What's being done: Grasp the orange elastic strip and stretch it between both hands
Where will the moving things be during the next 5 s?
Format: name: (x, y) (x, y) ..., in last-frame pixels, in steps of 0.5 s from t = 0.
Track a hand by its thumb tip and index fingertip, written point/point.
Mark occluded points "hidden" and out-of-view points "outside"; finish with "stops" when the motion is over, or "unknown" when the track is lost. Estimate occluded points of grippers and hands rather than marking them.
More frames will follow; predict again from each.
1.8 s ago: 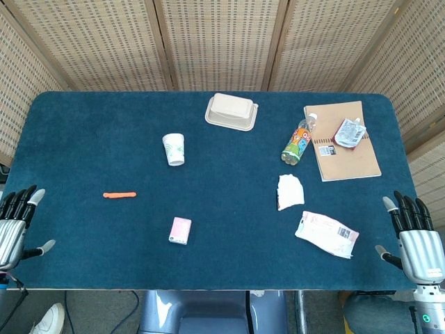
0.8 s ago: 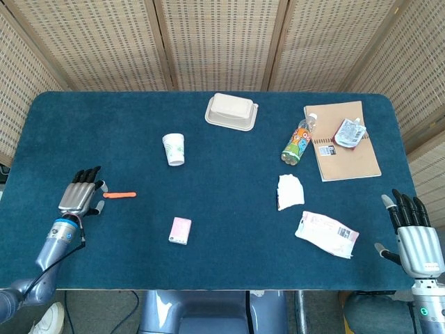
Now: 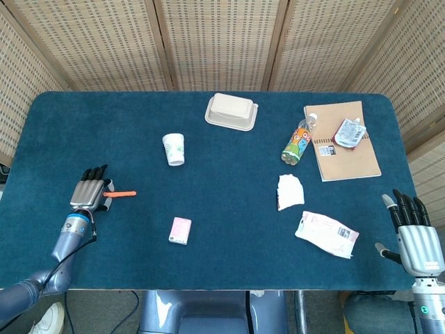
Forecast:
orange elastic strip: (120, 195) (120, 195) (120, 195) (122, 194) (132, 190) (170, 190) (223, 197) (252, 200) (257, 201) (259, 204) (260, 205)
left robot hand: (110, 198)/(112, 190) (111, 198)/(113, 192) (112, 199)/(113, 193) (114, 197)/(115, 191) (124, 194)/(126, 188) (163, 193)/(165, 187) (216, 199)/(219, 193) (244, 203)/(247, 197) (249, 204)/(252, 198) (251, 207)/(253, 201) (251, 208)/(254, 202)
right robot hand: (377, 244)/(384, 196) (376, 244)/(383, 196) (376, 244)/(383, 196) (376, 245)/(383, 196) (375, 244)/(382, 195) (368, 235)/(373, 189) (341, 219)/(340, 184) (300, 212)/(296, 188) (279, 211)/(274, 194) (273, 209)/(270, 197) (271, 208)/(268, 199)

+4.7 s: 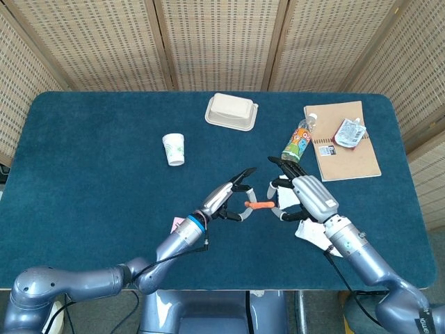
left robot hand: (251, 208)/(254, 202) (252, 208)/(254, 202) (252, 208)/(254, 202) (252, 209)/(254, 203) (252, 209)/(254, 203) (251, 208)/(254, 203) (251, 208)/(254, 202) (252, 209)/(255, 203) (252, 209)/(255, 204) (252, 207)/(254, 202) (244, 200)/(247, 195)
right robot hand: (273, 208)/(269, 198) (270, 209)/(268, 200) (270, 208)/(267, 200) (271, 209)/(268, 201) (271, 209)/(268, 201) (270, 209)/(266, 201) (269, 209)/(266, 202) (270, 209)/(268, 202) (273, 205)/(269, 202) (276, 202)/(271, 200) (285, 196)/(280, 193)

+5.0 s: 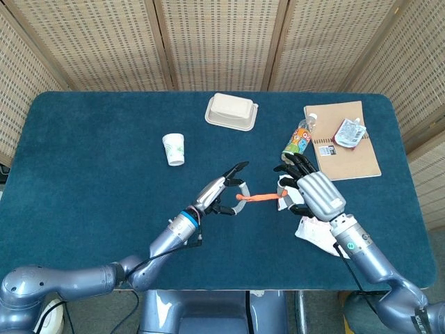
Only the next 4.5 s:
orange elastic strip: (262, 197) (253, 186) (231, 175) (194, 178) (180, 178) (194, 172) (217, 189) (222, 198) (223, 203) (226, 202)
left robot hand: (244, 200)/(247, 195) (212, 182)/(215, 177) (150, 158)/(152, 153) (69, 153)/(71, 148) (34, 151)/(37, 146) outside outside outside outside (23, 143)/(27, 138)
right robot hand: (285, 196)/(280, 193) (301, 196)/(295, 191) (320, 197)/(315, 192) (334, 206)/(328, 201) (342, 209)/(337, 204) (401, 202)/(395, 196) outside outside outside outside

